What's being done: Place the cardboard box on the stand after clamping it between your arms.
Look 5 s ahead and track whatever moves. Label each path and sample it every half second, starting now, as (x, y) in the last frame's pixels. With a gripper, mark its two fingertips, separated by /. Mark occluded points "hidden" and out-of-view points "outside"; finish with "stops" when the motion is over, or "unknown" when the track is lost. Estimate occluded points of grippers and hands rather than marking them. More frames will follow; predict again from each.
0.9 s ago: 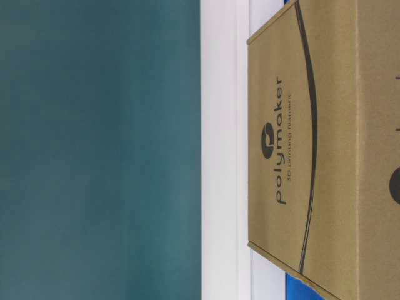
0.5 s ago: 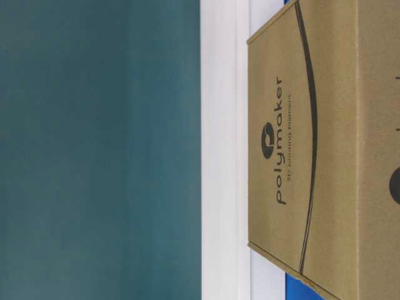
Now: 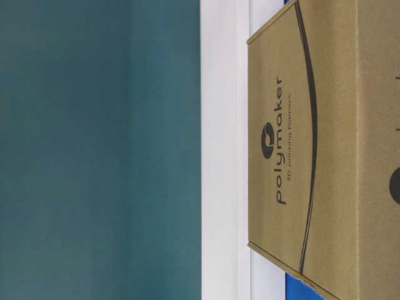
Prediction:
brown cardboard box: (344, 148) (344, 148) (344, 148) (344, 148) (344, 154) (343, 152) (316, 146) (245, 141) (191, 139) (183, 139) (180, 138)
left gripper: outside outside outside outside (316, 270)/(341, 291) (315, 265)/(340, 287) (275, 259)/(297, 282) (206, 258)/(224, 283) (156, 257)/(170, 285) (152, 252)/(166, 283) (158, 248)/(172, 268)
right gripper: outside outside outside outside (309, 39)/(331, 21) (309, 36)/(331, 17) (285, 28)/(305, 9) (219, 26)/(233, 5) (171, 28)/(181, 6) (171, 38)/(182, 15) (167, 48)/(181, 25)

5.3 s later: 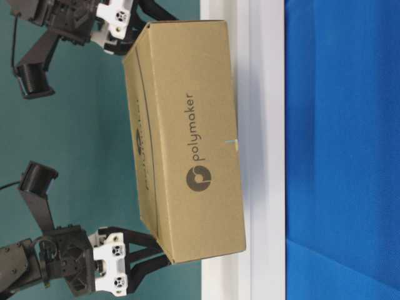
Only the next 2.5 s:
brown cardboard box: (186, 140) (182, 145) (181, 148) (191, 145) (197, 142) (189, 138)
left gripper: (164, 243)/(175, 259) (160, 239)/(169, 249) (166, 238)/(178, 247) (176, 233)/(187, 240) (175, 226)/(184, 234) (168, 225)/(175, 230)
right gripper: (170, 53)/(186, 27) (173, 65)/(189, 41) (169, 75)/(182, 55) (177, 75)/(191, 54) (189, 75)/(204, 53) (186, 69)/(200, 50)

